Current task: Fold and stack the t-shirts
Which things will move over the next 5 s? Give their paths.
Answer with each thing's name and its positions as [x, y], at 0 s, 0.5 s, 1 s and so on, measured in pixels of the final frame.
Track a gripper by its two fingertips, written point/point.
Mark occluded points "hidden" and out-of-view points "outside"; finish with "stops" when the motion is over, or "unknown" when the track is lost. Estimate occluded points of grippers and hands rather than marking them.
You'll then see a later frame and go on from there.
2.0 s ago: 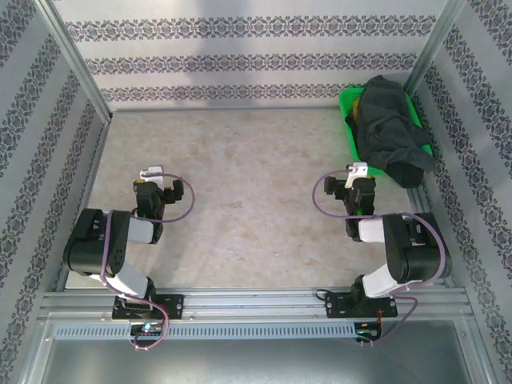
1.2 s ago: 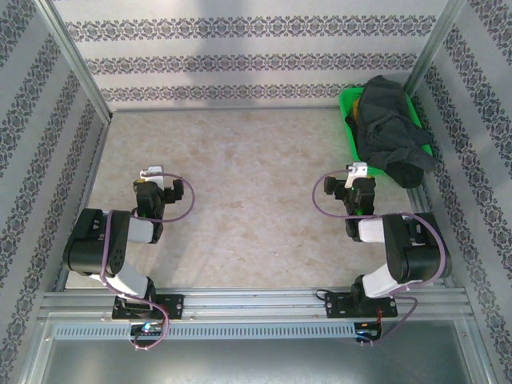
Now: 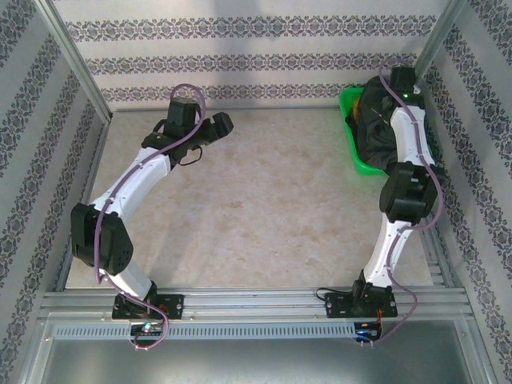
dark grey t-shirt: [390, 128] [390, 128] [381, 106] [278, 92] [272, 126] [266, 160] [264, 174] [264, 174] [254, 179] [238, 189] [222, 199]
robot's left gripper: [207, 135]/[228, 124] [210, 136]/[223, 128] [207, 136]/[220, 128] [180, 140]/[196, 131] [165, 140]/[183, 129] [199, 171]/[212, 163] [241, 142]/[258, 132] [246, 154]/[247, 153] [243, 98]/[243, 98] [183, 148]/[183, 148] [157, 200]/[158, 200]
robot's right gripper: [378, 105]/[397, 121] [384, 120]/[385, 120] [392, 39]/[393, 39] [296, 21]/[296, 22] [307, 116]/[320, 125] [296, 175]/[312, 181] [312, 158]/[325, 167] [311, 156]/[325, 165] [322, 144]/[334, 155] [305, 151]/[317, 161] [250, 155]/[260, 166]

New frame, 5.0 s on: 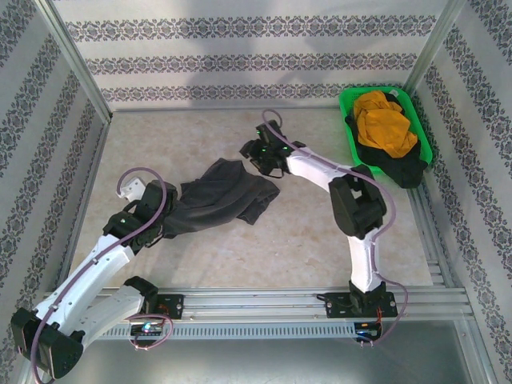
dark grey t-shirt: [221, 199] [219, 199] [221, 167] [223, 111] [218, 128] [220, 174] [220, 174] [221, 173] stops
robot's left gripper: [157, 202]/[157, 201] [155, 207]/[155, 206] [160, 171]/[161, 170] [157, 64]/[158, 64] [141, 161]/[150, 153] [152, 179]/[162, 169] [169, 169]/[181, 158] [189, 161]/[201, 154] [193, 160]/[207, 154] [202, 158]/[204, 157] [202, 156]/[204, 156]
robot's right gripper: [245, 154]/[255, 164] [237, 165]/[238, 167] [256, 118]/[256, 119] outside [276, 151]/[277, 152] [296, 170]/[306, 178] [277, 168]/[288, 177] [285, 176]/[285, 177] [287, 163]/[287, 163] [287, 165]/[287, 165] [291, 164]/[291, 164]

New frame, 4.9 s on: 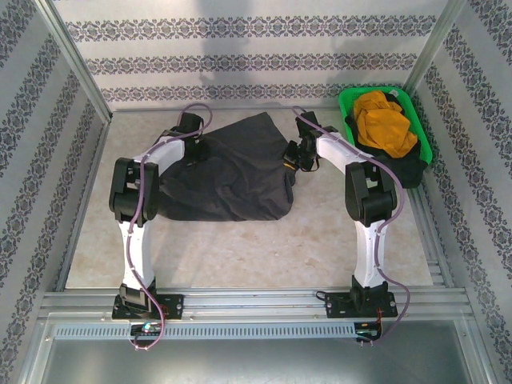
dark grey t-shirt: [224, 172] [225, 172] [226, 171] [226, 171] [226, 171] [234, 170] [241, 169] [249, 168] [247, 173] [246, 177] [242, 178]
robot's left gripper: [202, 157]/[204, 157] [201, 167]/[211, 162] [170, 180]/[182, 169] [190, 163]/[203, 155] [206, 169]/[215, 164] [208, 165]/[208, 165] [215, 116]/[215, 116] [256, 226]/[260, 226] [224, 195]/[235, 190] [199, 233]/[210, 225] [209, 238]/[216, 233]
robot's right gripper: [289, 164]/[289, 165] [293, 164]/[293, 164] [294, 166]/[294, 166] [294, 166]/[294, 166] [292, 165]/[293, 165] [292, 165]/[293, 165] [311, 148]/[312, 149] [320, 143]/[320, 144] [320, 156]/[320, 156] stops

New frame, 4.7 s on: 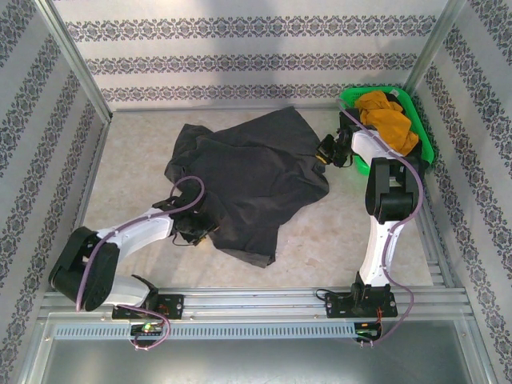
dark grey t-shirt: [246, 179] [240, 178] [234, 177] [231, 176] [232, 178] [232, 178] [232, 178] [236, 179] [242, 186] stops
robot's left gripper: [205, 237]/[215, 228] [209, 237]/[211, 236] [165, 210]/[165, 210] [145, 200]/[145, 200] [148, 201]/[148, 201] [150, 200]/[150, 199] [151, 200]/[151, 200] [153, 201]/[153, 200] [153, 206]/[153, 206] stops
robot's right gripper: [320, 158]/[320, 158] [320, 160]/[321, 160] [324, 167]/[324, 168] [318, 180]/[325, 184] [320, 195]/[327, 199] [311, 191]/[317, 197] [314, 198]/[315, 199] [341, 210]/[341, 210] [343, 224]/[350, 233] [333, 229]/[339, 240] [331, 230]/[338, 241]

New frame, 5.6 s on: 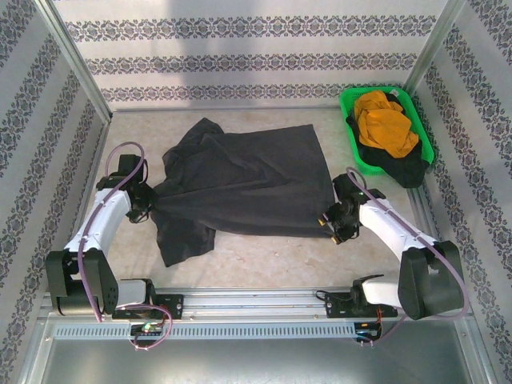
dark grey t-shirt: [239, 188] [235, 190] [234, 187] [235, 175] [239, 141] [226, 144] [220, 136] [214, 127] [218, 133] [227, 149] [237, 164]
robot's left gripper: [147, 208]/[148, 208] [143, 207]/[143, 206] [144, 206]/[144, 206] [153, 193]/[153, 193] [138, 134]/[138, 133] [104, 120]/[104, 120] [140, 110]/[140, 110] [99, 53]/[100, 53] [135, 204]/[142, 189] [180, 197]/[185, 189] [190, 199]/[194, 192]
robot's right gripper: [324, 225]/[333, 237] [319, 234]/[326, 245] [320, 234]/[323, 238] [320, 192]/[320, 192] [339, 108]/[340, 109] [360, 108]/[360, 109] [332, 81]/[332, 81] [364, 59]/[364, 60] [348, 178]/[355, 192] [330, 170]/[338, 177] [314, 172]/[321, 179]

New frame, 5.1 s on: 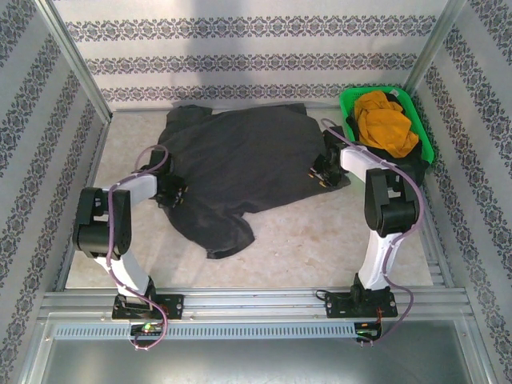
dark grey t-shirt: [238, 167] [230, 175] [229, 177] [229, 178] [229, 178] [229, 178] [229, 178] [229, 178] [228, 179] [230, 182] [234, 186]
robot's left gripper: [181, 199]/[184, 192] [160, 201]/[164, 193] [159, 205]/[169, 194] [162, 258]/[171, 248] [170, 265]/[172, 262] [168, 271]/[178, 264] [175, 259]/[176, 258] [181, 259]/[181, 258] [174, 260]/[175, 260] [170, 259]/[170, 259] [168, 260]/[168, 260]
robot's right gripper: [313, 176]/[320, 182] [312, 207]/[322, 212] [317, 200]/[328, 207] [310, 201]/[321, 208] [317, 210]/[327, 216] [317, 210]/[327, 217] [317, 211]/[326, 217] [338, 213]/[345, 221] [333, 214]/[339, 221] [335, 215]/[335, 215] [346, 232]/[346, 232]

